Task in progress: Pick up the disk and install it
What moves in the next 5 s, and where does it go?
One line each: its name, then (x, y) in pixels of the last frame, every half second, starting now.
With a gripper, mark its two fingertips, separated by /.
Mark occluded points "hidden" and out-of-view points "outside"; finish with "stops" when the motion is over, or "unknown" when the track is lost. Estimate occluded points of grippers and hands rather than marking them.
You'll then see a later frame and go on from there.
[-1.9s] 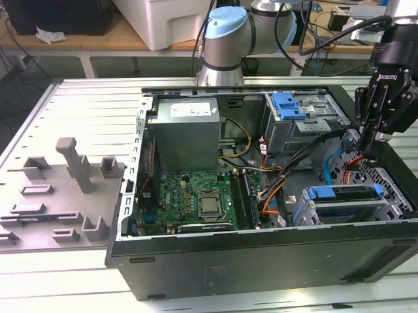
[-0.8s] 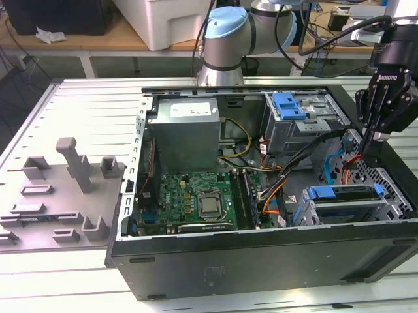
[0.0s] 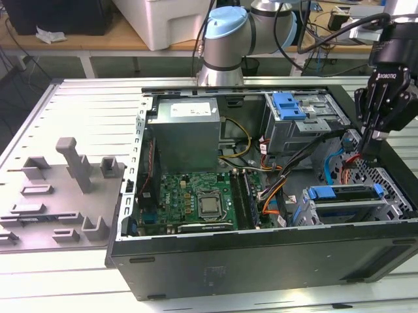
gripper: (368, 149)/(371, 150) (367, 146)/(369, 147) (364, 142)/(367, 143) (363, 142)/(366, 143) (363, 144)/(365, 145) (362, 143)/(365, 145) (362, 141)/(365, 143) (362, 140)/(364, 142) (361, 139)/(363, 141) stops

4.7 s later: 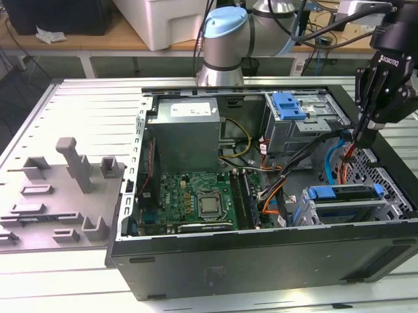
gripper: (363, 136)/(365, 138) (364, 138)/(367, 140) (365, 141)/(367, 143) (363, 142)/(365, 145) (363, 142)/(365, 145) (363, 143)/(366, 146) stops

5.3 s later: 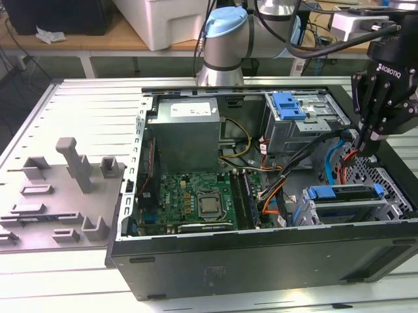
power cable with black connector: (351, 156) (351, 156) (350, 161) (350, 168) (349, 169) (348, 170) (347, 171) stops
gripper: (365, 145)/(368, 148) (366, 146)/(369, 148) (367, 153)/(370, 156) (369, 165)/(372, 168) (367, 167)/(370, 170) (366, 169)/(369, 172) (365, 171)/(368, 174) (364, 172)/(367, 175) stops

